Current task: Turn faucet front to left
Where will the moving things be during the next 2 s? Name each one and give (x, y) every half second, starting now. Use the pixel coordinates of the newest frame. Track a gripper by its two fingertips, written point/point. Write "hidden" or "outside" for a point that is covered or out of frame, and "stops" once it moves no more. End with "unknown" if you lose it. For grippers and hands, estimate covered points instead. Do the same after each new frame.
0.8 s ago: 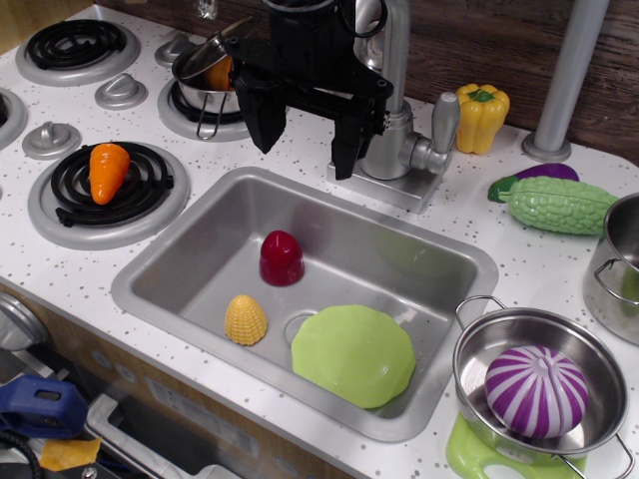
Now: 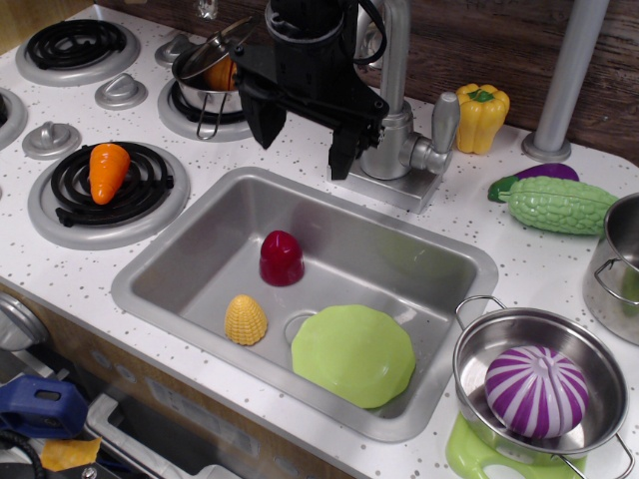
silver faucet spout: (375, 66) (374, 64) (370, 58) (365, 52) (360, 46)
black robot gripper: (266, 149)/(338, 180) (278, 119)/(349, 147) (282, 100)/(347, 126) (274, 82)/(325, 104) (267, 65)/(303, 82)

